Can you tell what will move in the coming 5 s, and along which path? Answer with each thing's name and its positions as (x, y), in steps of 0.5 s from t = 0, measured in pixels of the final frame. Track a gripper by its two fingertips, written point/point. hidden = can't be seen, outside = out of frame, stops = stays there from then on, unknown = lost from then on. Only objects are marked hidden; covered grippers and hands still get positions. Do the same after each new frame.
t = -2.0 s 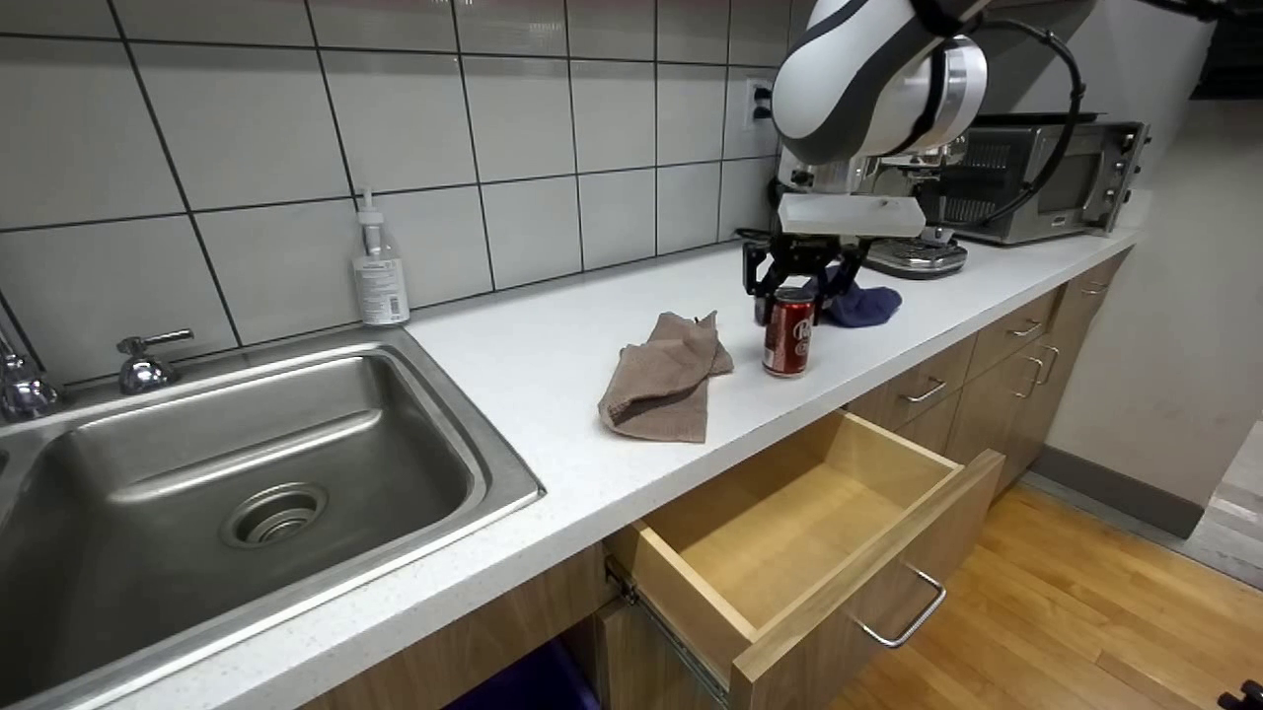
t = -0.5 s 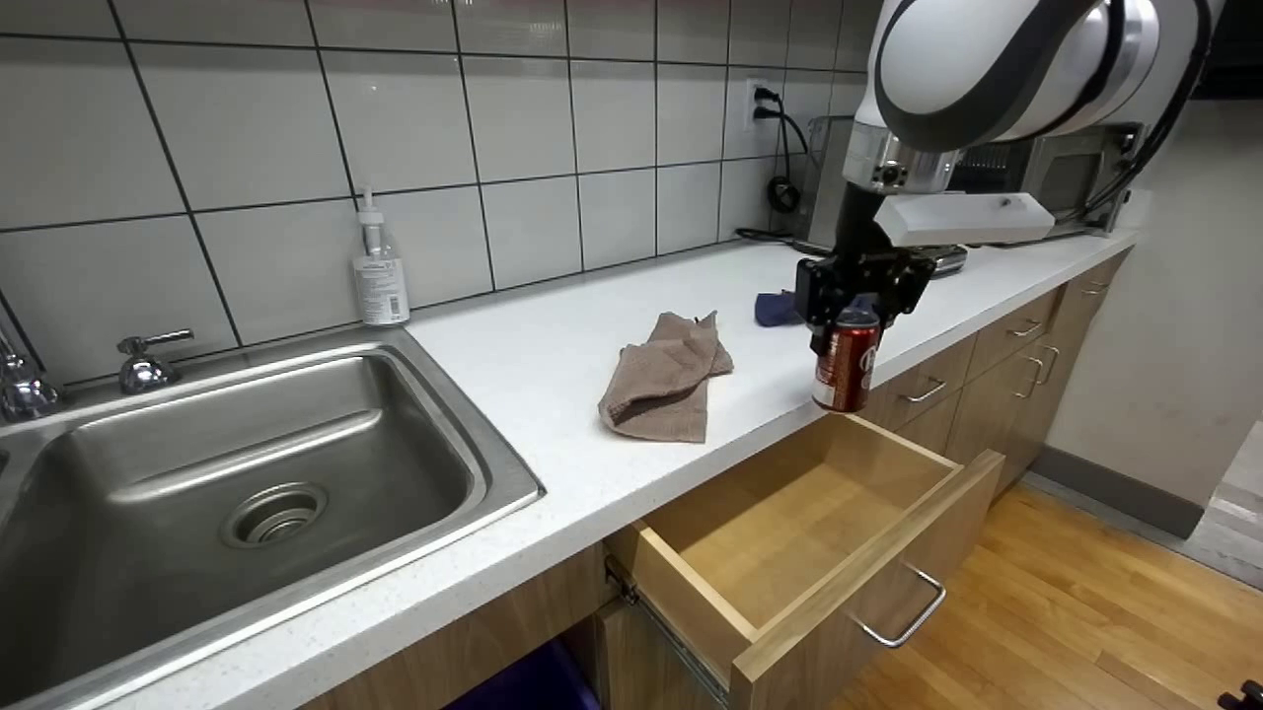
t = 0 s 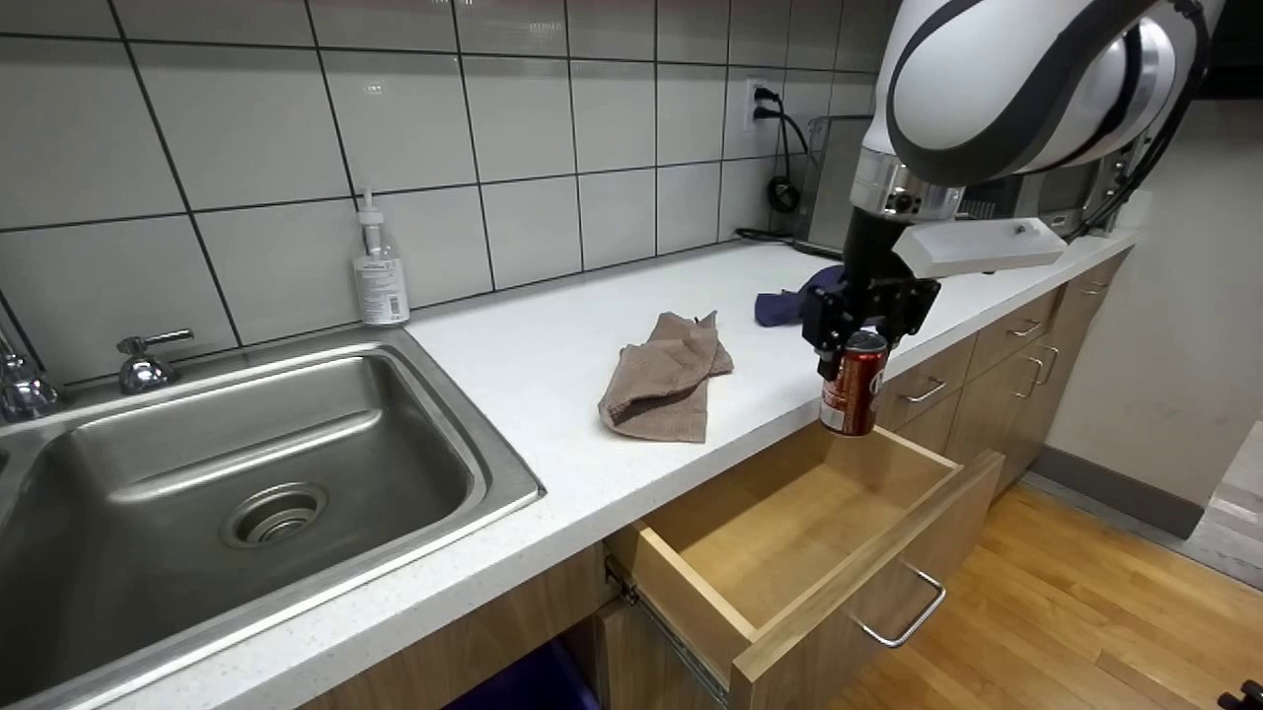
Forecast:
red soda can: (853, 383) (851, 400) (846, 422) (840, 446) (834, 470) (830, 488) (830, 498) stops
gripper: (871, 367)/(829, 377) (868, 384)/(828, 396) (858, 399)/(822, 413) (846, 425)/(811, 440) (846, 451)/(811, 467) (843, 467)/(809, 485) (843, 476)/(810, 494) (846, 486)/(813, 504) stops

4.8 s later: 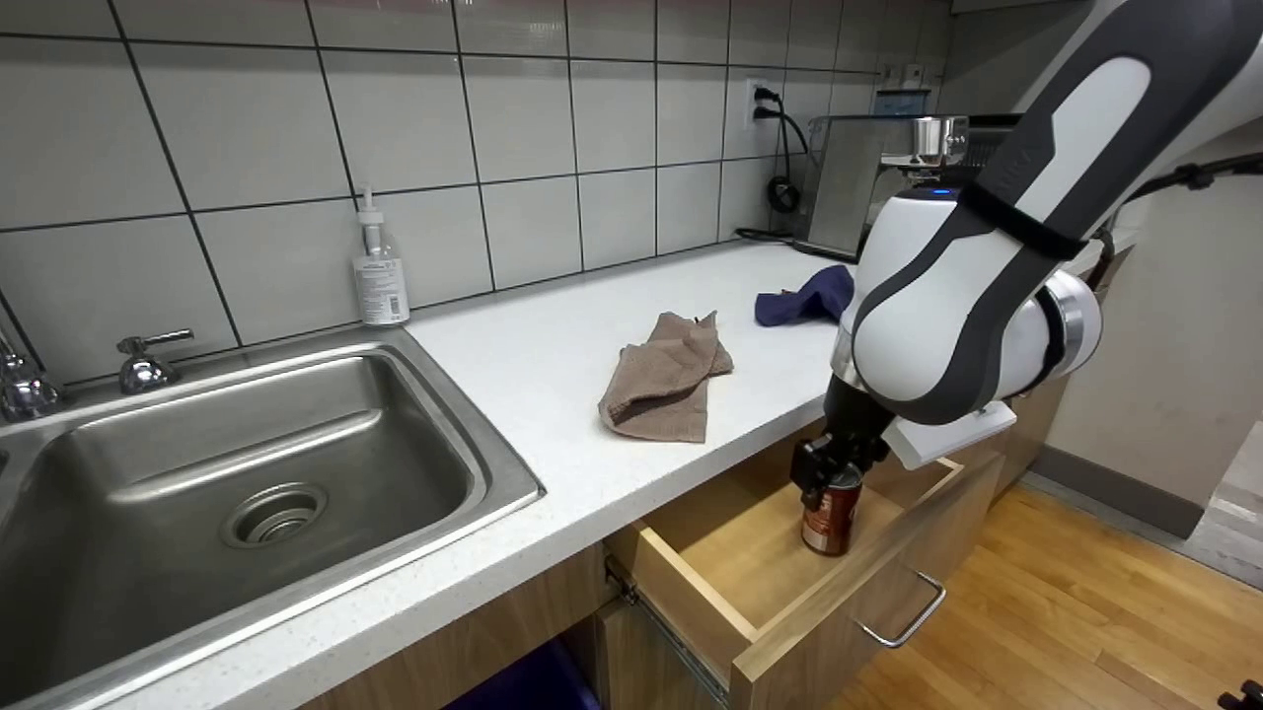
gripper: (845, 488)/(812, 506) (852, 480)/(807, 505) (855, 475)/(805, 502) (849, 467)/(799, 492) (856, 457)/(805, 481) (881, 441)/(828, 464) (912, 430)/(852, 447) (958, 432)/(890, 440) (966, 434)/(895, 439) (966, 435)/(894, 440) (961, 454)/(886, 457)

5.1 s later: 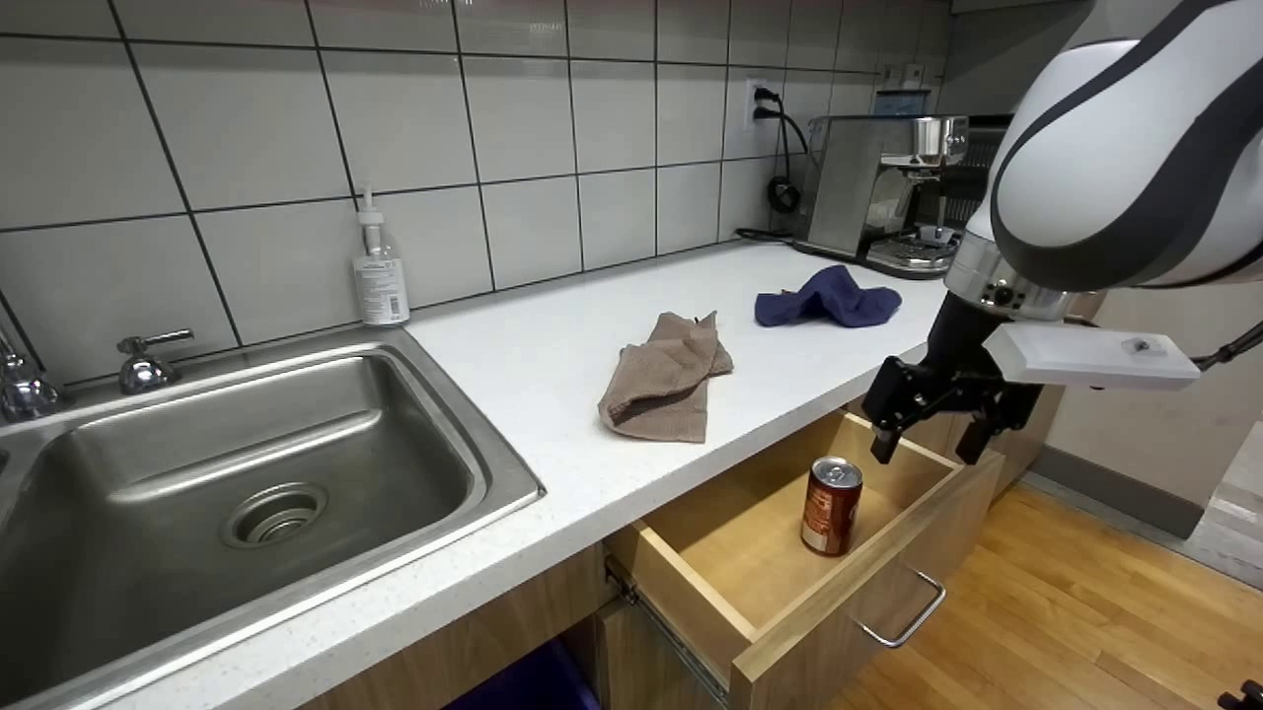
gripper: (960, 457)/(884, 459) (956, 483)/(874, 483) (952, 500)/(870, 505) (966, 531)/(896, 556) (975, 550)/(914, 587) (959, 548)/(905, 590) (957, 547)/(903, 590) (957, 548)/(903, 590) (951, 544)/(901, 588) (945, 543)/(900, 590) (937, 540)/(894, 589)

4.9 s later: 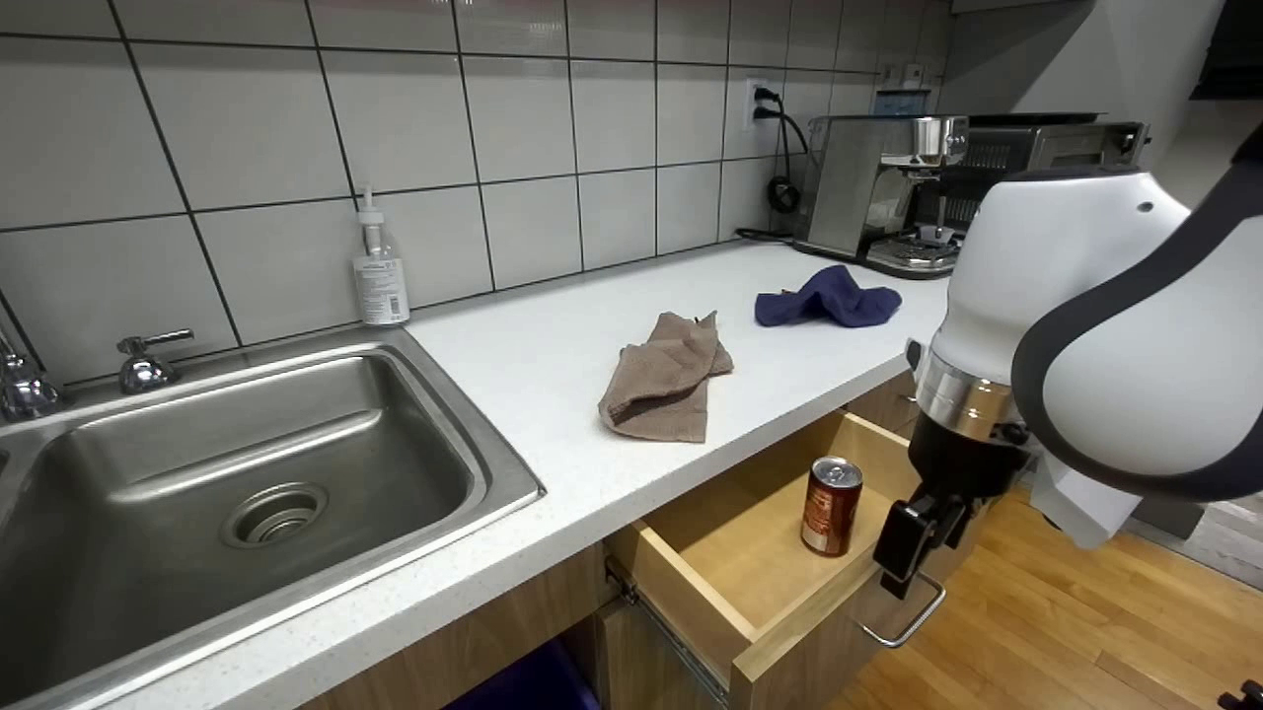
red soda can: (831, 507) (831, 507) (827, 504) (821, 500) (813, 495) (804, 490) (796, 484) (790, 480) (784, 477) (779, 473) (775, 470)
wooden drawer with metal handle: (805, 562) (805, 562) (801, 559) (794, 556) (785, 550) (776, 544) (767, 537) (760, 533) (754, 530) (749, 526) (743, 522)
gripper: (939, 541)/(896, 590) (933, 537)/(890, 586) (931, 536)/(888, 585) (921, 529)/(878, 576) (911, 523)/(868, 568) (899, 517)/(856, 561) (890, 512)/(847, 555) (880, 506)/(837, 548) (873, 502)/(830, 543) (867, 498)/(824, 539) (859, 494)/(817, 534)

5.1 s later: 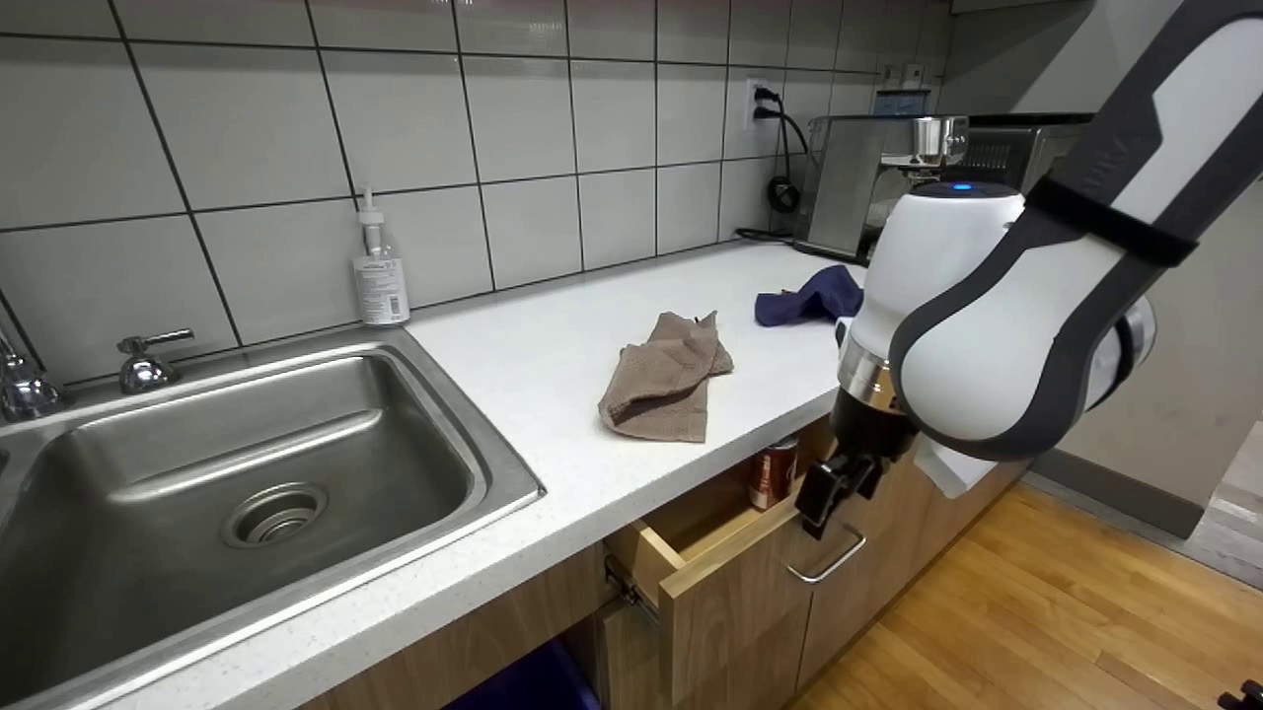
wooden drawer with metal handle: (742, 521) (736, 517) (732, 514) (728, 512) (724, 508) stops
gripper: (858, 493)/(816, 532) (853, 486)/(812, 525) (847, 481)/(807, 520) (842, 477)/(803, 516) (840, 473)/(800, 510) (833, 466)/(793, 503) (832, 465)/(793, 502) (836, 454)/(800, 494) (854, 449)/(819, 492) (880, 448)/(844, 495) (895, 447)/(855, 493)

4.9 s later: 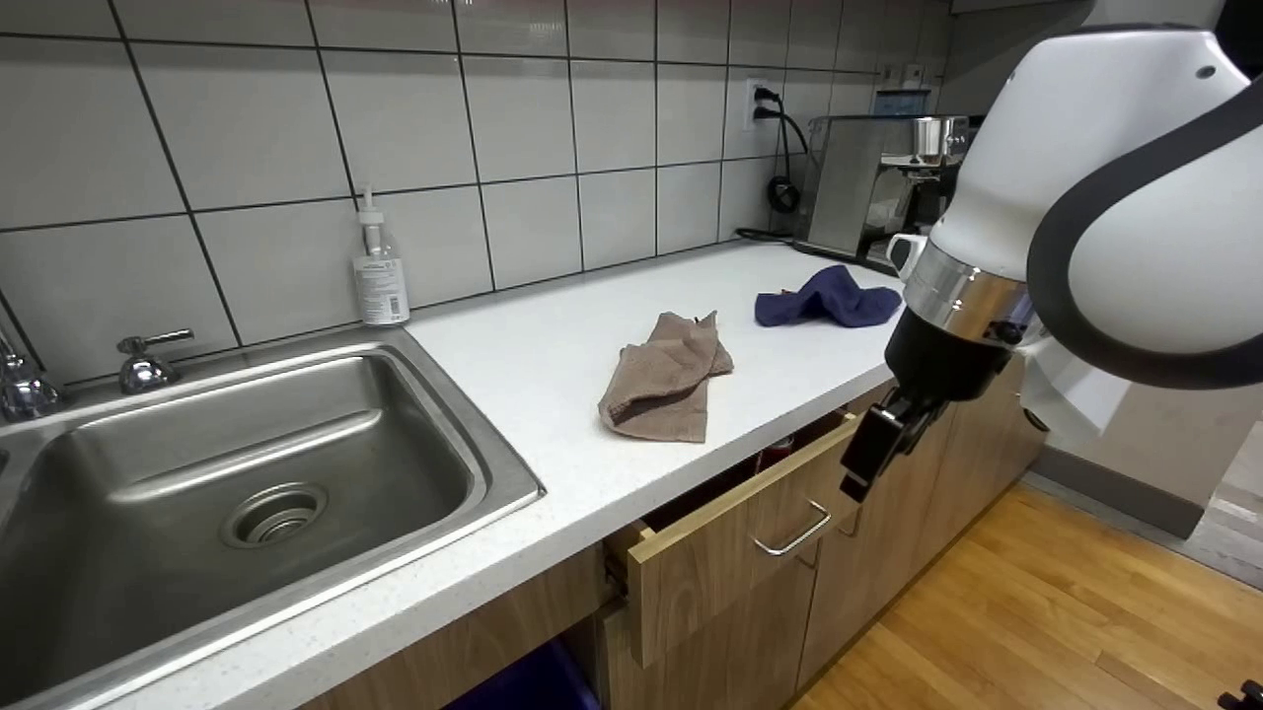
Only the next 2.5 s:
gripper: (894, 447)/(854, 493) (903, 447)/(859, 491) (921, 449)/(874, 490) stops

